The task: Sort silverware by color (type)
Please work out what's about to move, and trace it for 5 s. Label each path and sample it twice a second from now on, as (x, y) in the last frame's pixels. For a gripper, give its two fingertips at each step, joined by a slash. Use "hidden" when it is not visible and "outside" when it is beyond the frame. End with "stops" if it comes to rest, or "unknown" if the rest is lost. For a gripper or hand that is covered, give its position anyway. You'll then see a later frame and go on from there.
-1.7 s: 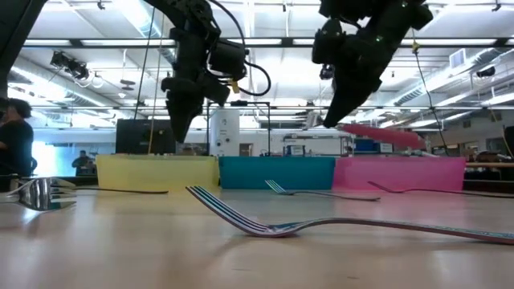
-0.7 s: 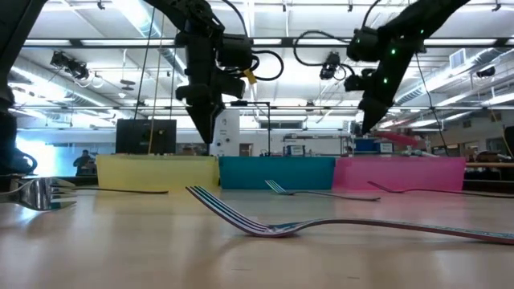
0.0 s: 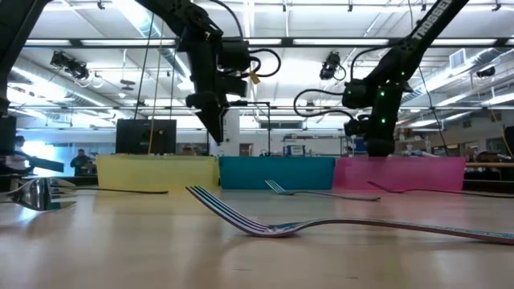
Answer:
iridescent fork: (320, 192) (320, 192) (320, 192) (320, 192) (320, 192) (320, 192) (320, 192) (320, 192) (326, 192) (331, 192) (334, 192)
robot's left gripper: (221, 141)/(219, 141) (228, 138)/(227, 139) (232, 137)/(231, 138) (268, 121)/(266, 123) (286, 119)/(284, 121) (279, 132)/(281, 130) (267, 161)/(268, 157) (267, 178)/(269, 174) (269, 181)/(272, 176) (279, 187)/(281, 181) (280, 191)/(283, 186)
robot's right gripper: (370, 173)/(370, 173) (365, 166)/(365, 164) (355, 139)/(355, 136) (360, 112)/(362, 111) (358, 109)/(359, 108) (365, 112)/(366, 111) (366, 110)/(366, 110) stops

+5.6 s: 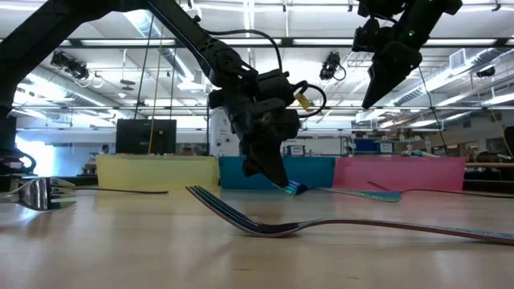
iridescent fork: (337, 191) (332, 171) (315, 136) (283, 130) (251, 126) (222, 139) (202, 137) hidden hidden hidden hidden
robot's left gripper: (284, 185)/(284, 184) (283, 173)/(283, 172) (273, 135)/(273, 135) (247, 129)/(247, 129) (219, 120)/(219, 120) (192, 137)/(192, 137) (169, 133)/(169, 133) (147, 148)/(147, 148) (150, 159)/(151, 159) (156, 160)/(160, 158) (165, 154)/(169, 151)
robot's right gripper: (365, 107)/(364, 107) (367, 107)/(366, 108) (369, 109)/(368, 109) (373, 113)/(373, 113) (373, 124)/(374, 123) (369, 123)/(371, 123) (362, 120)/(365, 121) stops

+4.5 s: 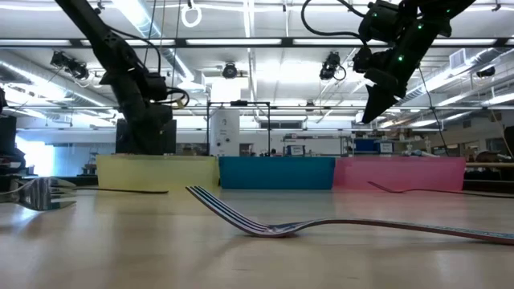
black fork: (440, 191) (440, 191) (440, 191) (440, 191) (440, 191) (440, 191) (440, 191) (440, 190) (441, 186) (433, 175) (379, 161)
robot's left gripper: (156, 160)/(160, 158) (165, 154)/(169, 151) (201, 140)/(203, 137) (222, 128)/(221, 124) (237, 112)/(236, 108) (241, 108)/(239, 103) (243, 104)/(241, 98) (244, 102)/(242, 96) (244, 102)/(242, 96) (244, 103)/(242, 97) (240, 111)/(241, 106)
robot's right gripper: (364, 122)/(365, 122) (361, 120)/(363, 121) (369, 124)/(371, 127) (381, 154)/(387, 158) (380, 169)/(386, 172) (376, 173)/(382, 176) (378, 189)/(382, 190) (380, 191)/(383, 192) (383, 189)/(386, 190) (377, 170)/(380, 173) (326, 117)/(328, 120)

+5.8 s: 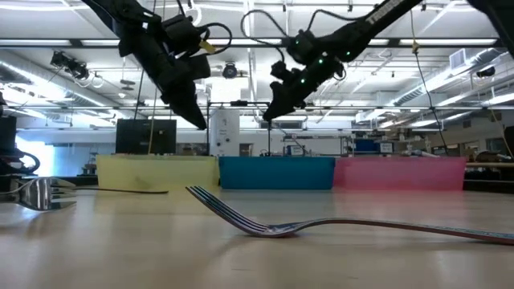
black fork: (292, 139) (287, 153) hidden hidden hidden hidden hidden hidden hidden hidden hidden
pink-handled fork: (26, 195) (26, 195) (26, 195) (26, 195) (26, 195) (26, 195) (26, 195) (46, 186) (159, 142) (242, 96) (258, 62)
robot's left gripper: (205, 128)/(205, 126) (202, 129)/(202, 128) (202, 130)/(203, 128) (183, 136)/(186, 131) (123, 136)/(131, 128) (44, 150)/(62, 140) (24, 213)/(47, 207) (51, 207)/(52, 207) (200, 133)/(200, 133) (255, 78)/(255, 78) (266, 28)/(266, 28)
robot's right gripper: (264, 116)/(267, 117) (264, 143)/(266, 144) (261, 143)/(263, 143) (265, 122)/(268, 121) (276, 74)/(279, 75) (279, 71)/(282, 72) (279, 71)/(282, 72) (280, 72)/(282, 73) (290, 68)/(290, 70) (295, 52)/(292, 58) (272, 38)/(270, 45)

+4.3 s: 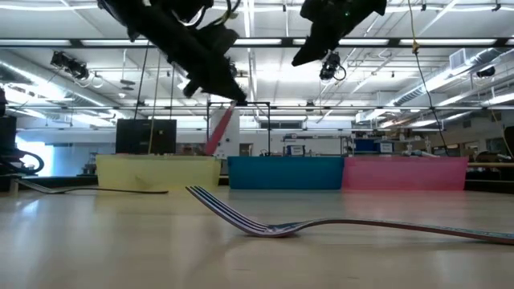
pink-handled fork: (227, 116) (254, 73) (261, 52) (267, 57) (298, 80) (329, 103) (356, 128) (383, 152) hidden hidden hidden
robot's left gripper: (243, 100)/(244, 100) (264, 42)/(264, 42) (266, 29)/(266, 28) (266, 30)/(266, 30) (264, 36)/(266, 35) (247, 62)/(250, 61) (238, 86)/(240, 87) (234, 94)/(236, 94) (209, 120)/(211, 119) (198, 127)/(199, 126) (195, 120)/(194, 117)
robot's right gripper: (295, 58)/(293, 63) (286, 37)/(283, 45) (262, 46)/(261, 53) (257, 55)/(257, 58) (271, 67)/(271, 68) (328, 107)/(328, 107) (371, 138)/(371, 138) (391, 163)/(392, 162) (392, 167)/(393, 165) (379, 155)/(381, 152) (358, 133)/(360, 141)

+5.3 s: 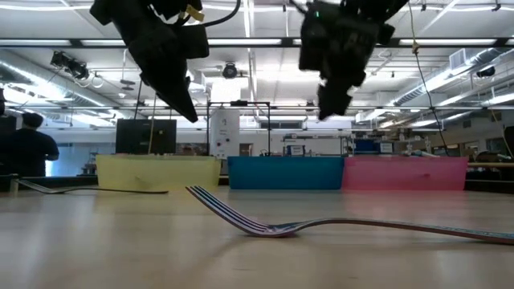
iridescent fork: (347, 222) (347, 222) (347, 222) (347, 222) (347, 222) (347, 222) (347, 220) (345, 217) (327, 165) (313, 105) (299, 44)
robot's left gripper: (196, 120)/(195, 117) (188, 122)/(187, 119) (183, 117)/(181, 113) (187, 112)/(186, 107) (192, 109)/(191, 103) (192, 108)/(191, 103) (194, 107)/(193, 102) (194, 107)/(194, 101) (217, 100)/(217, 96) (240, 87)/(241, 84) (265, 29)/(268, 22)
robot's right gripper: (325, 105)/(322, 117) (300, 44)/(286, 64) (319, 93)/(302, 121) (367, 175)/(342, 196) (372, 201)/(345, 209) (376, 200)/(347, 205) (359, 238)/(340, 233) (338, 233)/(336, 233) (281, 111)/(281, 111) (291, 34)/(291, 35) (279, 14)/(280, 14)

